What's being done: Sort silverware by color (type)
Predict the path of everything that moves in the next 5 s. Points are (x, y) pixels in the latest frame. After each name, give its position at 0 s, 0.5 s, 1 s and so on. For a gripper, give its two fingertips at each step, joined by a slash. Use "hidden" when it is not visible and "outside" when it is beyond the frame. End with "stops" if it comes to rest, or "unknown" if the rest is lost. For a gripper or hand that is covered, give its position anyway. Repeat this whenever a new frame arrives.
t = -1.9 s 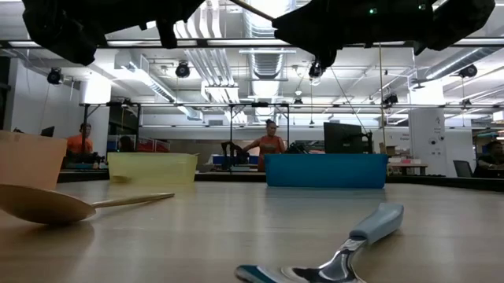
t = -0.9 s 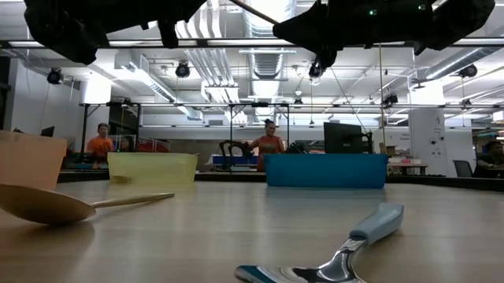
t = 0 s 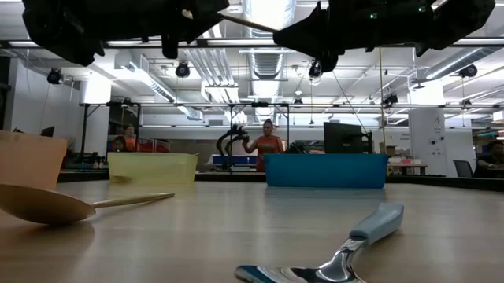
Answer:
gold spoon: (234, 20) (235, 36) (235, 45) (237, 41) (227, 41) (209, 26) (217, 35) (220, 38) (223, 41) (224, 43) (229, 61)
robot's left gripper: (223, 16)/(227, 5) (221, 40)/(231, 30) (222, 46)/(227, 43) (222, 40)/(224, 39) (215, 42)/(217, 40) (200, 31)/(202, 28) (205, 42)/(207, 39) (213, 49)/(215, 46) (214, 49)/(216, 46) (215, 51)/(217, 48) (213, 55)/(219, 46)
robot's right gripper: (273, 40)/(273, 40) (279, 43)/(279, 43) (280, 46)/(280, 46) (281, 49)/(282, 51) (282, 58)/(287, 64) (267, 32)/(273, 44) (257, 21)/(263, 37) (256, 16)/(261, 30) (258, 23)/(258, 24) (257, 22)/(259, 27) (258, 29)/(258, 29)

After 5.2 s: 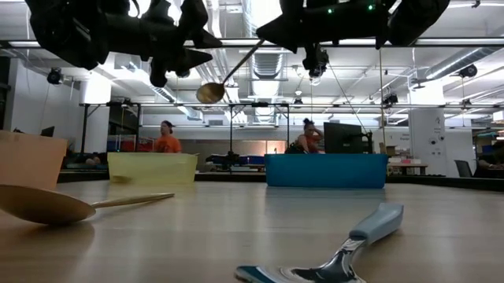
gold spoon: (232, 73) (246, 93) (245, 93) (243, 93) (238, 94) (214, 99) (190, 105) (173, 117) (164, 125) (164, 143) (164, 143)
robot's left gripper: (212, 56)/(220, 46) (234, 72)/(242, 68) (253, 84)/(264, 85) (264, 81)/(264, 82) (255, 75)/(255, 75) (218, 80)/(218, 80) (202, 105)/(202, 105) (185, 121)/(185, 121) (176, 127)/(176, 127) (172, 149)/(172, 149) (174, 150)/(174, 150)
robot's right gripper: (257, 34)/(257, 35) (265, 51)/(265, 51) (264, 49)/(264, 49) (263, 51)/(264, 51) (264, 44)/(271, 52) (334, 82)/(333, 88) (392, 111)/(388, 116) (386, 110)/(383, 113) (378, 104)/(376, 108) stops

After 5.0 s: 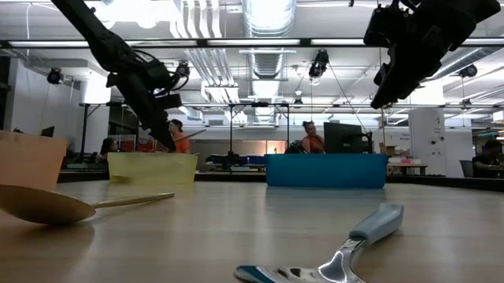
gold spoon: (164, 143) (161, 147) (159, 151) (157, 153) (157, 153) (157, 153) (157, 153) (155, 161) (153, 167) stops
robot's left gripper: (174, 150)/(174, 150) (170, 153)/(170, 153) (167, 158)/(167, 158) (165, 160)/(165, 160) (164, 161)/(164, 161) (164, 161)/(164, 161) (164, 161)/(164, 161) (164, 161)/(164, 161) (163, 161)/(164, 161) (169, 144)/(171, 142) (177, 140)/(179, 139)
robot's right gripper: (377, 104)/(375, 107) (377, 103)/(375, 107) (373, 100)/(371, 104) (373, 100)/(371, 103) (370, 98)/(368, 101) stops

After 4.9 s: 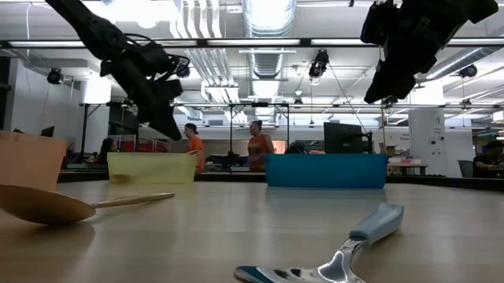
robot's left gripper: (177, 140)/(178, 139) (186, 134)/(187, 133) (186, 139)/(188, 139) (194, 139)/(195, 139) (198, 134)/(199, 133) (221, 106)/(221, 106) (216, 71)/(216, 70) (201, 37)/(201, 37) outside (211, 2)/(211, 2) (210, 0)/(210, 0)
robot's right gripper: (369, 97)/(368, 101) (358, 102)/(356, 105) (360, 136)/(358, 136) (360, 137)/(357, 137) (352, 124)/(350, 124) (332, 63)/(329, 68) (341, 67)/(336, 71) (389, 66)/(376, 72) (448, 157)/(419, 156) (444, 189)/(401, 183) outside/(388, 188)

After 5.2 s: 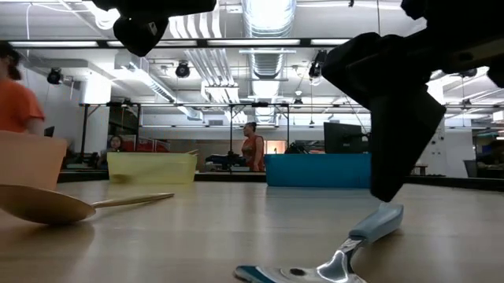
silver spoon with gray handle: (340, 253) (340, 253) (342, 250) (352, 197) (368, 96) (377, 21) (317, 15) (284, 15) (274, 18) (267, 22) (266, 24)
robot's left gripper: (210, 0)/outside (210, 1)/(210, 1) (210, 2)/(210, 2) (210, 2)/(210, 2) outside outside outside outside outside outside outside
robot's right gripper: outside/(392, 193) (409, 264)/(327, 225) outside/(337, 270) (351, 235)/(349, 234) (356, 52)/(355, 52) outside outside (264, 1)/(265, 1) (258, 8)/(259, 8) (247, 4)/(247, 4) (250, 10)/(250, 10)

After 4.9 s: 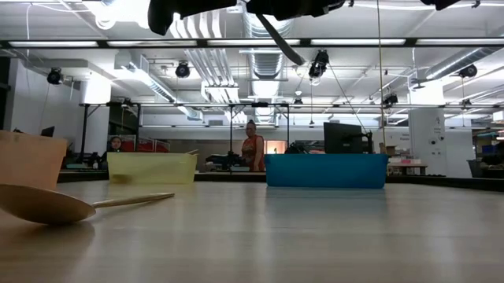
silver spoon with gray handle: (266, 24) (267, 27) (258, 30) (229, 53) (212, 66) (214, 72) (218, 65) (222, 59) (222, 53) (241, 52) (252, 51)
robot's left gripper: (234, 0)/outside outside outside (217, 18)/(217, 18) (202, 26)/(202, 26) (205, 32)/(205, 32) (207, 28)/(207, 28) (210, 18)/(210, 18) (213, 12)/(213, 10) (213, 18)/(214, 8) (217, 28)/(220, 16)
robot's right gripper: (249, 9)/(250, 9) (249, 14)/(249, 14) (242, 18)/(254, 19) (241, 2)/(252, 7) (238, 39)/(240, 51) (225, 79)/(229, 88) (217, 75)/(221, 84) (212, 64)/(214, 69) (212, 63)/(213, 64) (229, 67)/(229, 68) (250, 56)/(251, 57)

